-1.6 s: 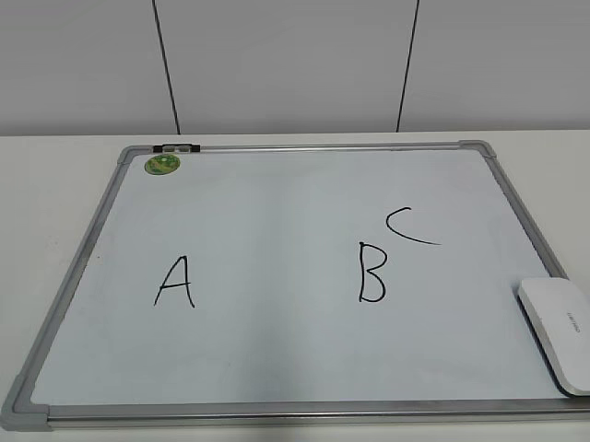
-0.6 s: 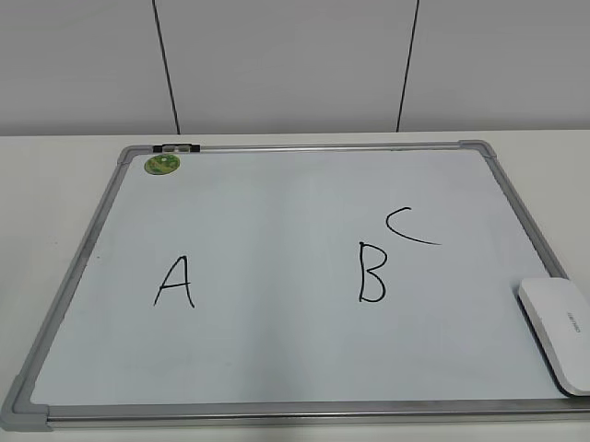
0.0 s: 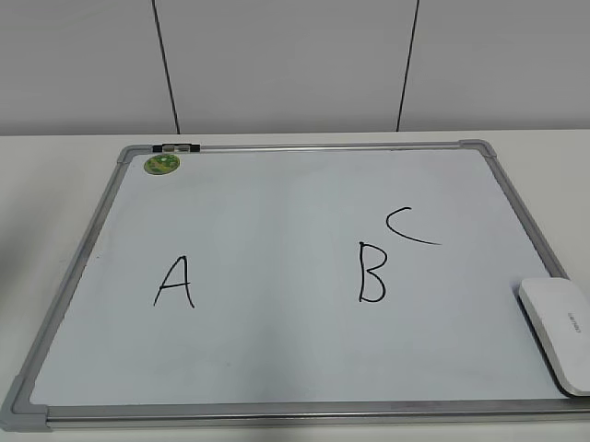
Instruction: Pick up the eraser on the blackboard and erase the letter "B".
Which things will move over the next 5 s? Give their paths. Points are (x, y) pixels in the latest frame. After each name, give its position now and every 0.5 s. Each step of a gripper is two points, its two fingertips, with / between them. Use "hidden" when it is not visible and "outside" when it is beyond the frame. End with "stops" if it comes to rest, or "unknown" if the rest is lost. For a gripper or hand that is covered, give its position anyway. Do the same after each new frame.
robot's left gripper: outside (42, 186)/(85, 187) (76, 208)/(108, 209) (94, 221)/(120, 221) (84, 230)/(109, 229) (88, 238)/(112, 237) (100, 247)/(111, 246) (107, 248)/(111, 248) stops

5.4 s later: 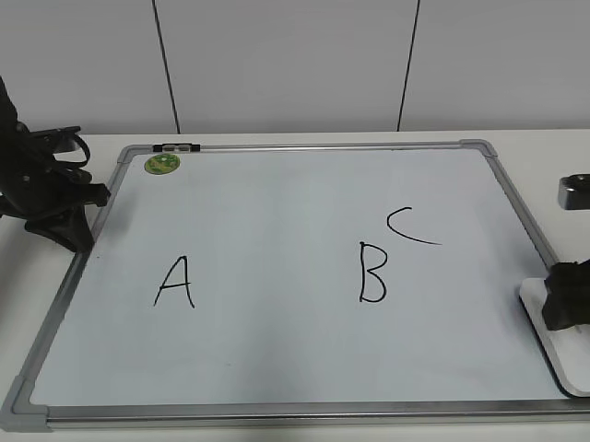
white board eraser: (563, 335) (563, 335) (563, 332) (500, 280) (447, 241) (424, 247) (400, 252) (370, 264) (338, 277) (369, 259) (380, 252)
robot's right gripper: (552, 326)/outside (539, 343)/outside (542, 339)/(588, 334) (508, 253)/(552, 246) (411, 251)/(448, 237) (377, 259)/(410, 245) (373, 265)/(405, 250) (325, 285)/(356, 266) (320, 291)/(350, 269) (352, 271)/(381, 252) (361, 266)/(391, 249)

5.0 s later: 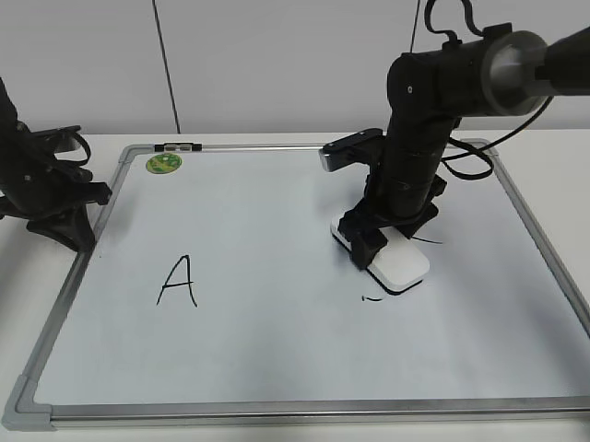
white board eraser: (380, 252) (343, 275) (346, 271) (386, 229) (450, 181) (515, 138) (521, 167) (520, 193) (512, 207) (504, 215) (504, 215)
robot's right gripper: (361, 266)/(391, 249) (318, 293)/(347, 270) (324, 289)/(353, 265) (373, 254)/(402, 233) (392, 162)/(426, 142) (495, 147)/(535, 138) (508, 162)/(547, 161) (495, 199)/(532, 199) (485, 211)/(521, 210) (482, 218)/(519, 217) (481, 183)/(523, 182)

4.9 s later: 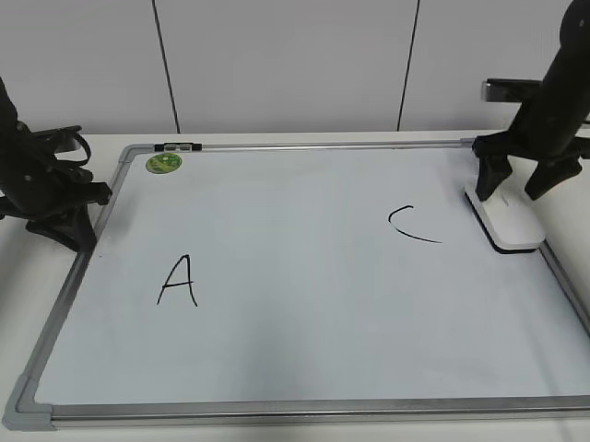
robot's left gripper: (109, 248)/(115, 247) (99, 231)/(122, 229) (83, 151)/(109, 148) (33, 31)/(66, 27) outside outside outside outside outside outside outside
robot's right gripper: (481, 198)/(523, 197) (484, 121)/(527, 120) (531, 31)/(582, 30) (588, 51)/outside outside outside outside outside outside outside outside

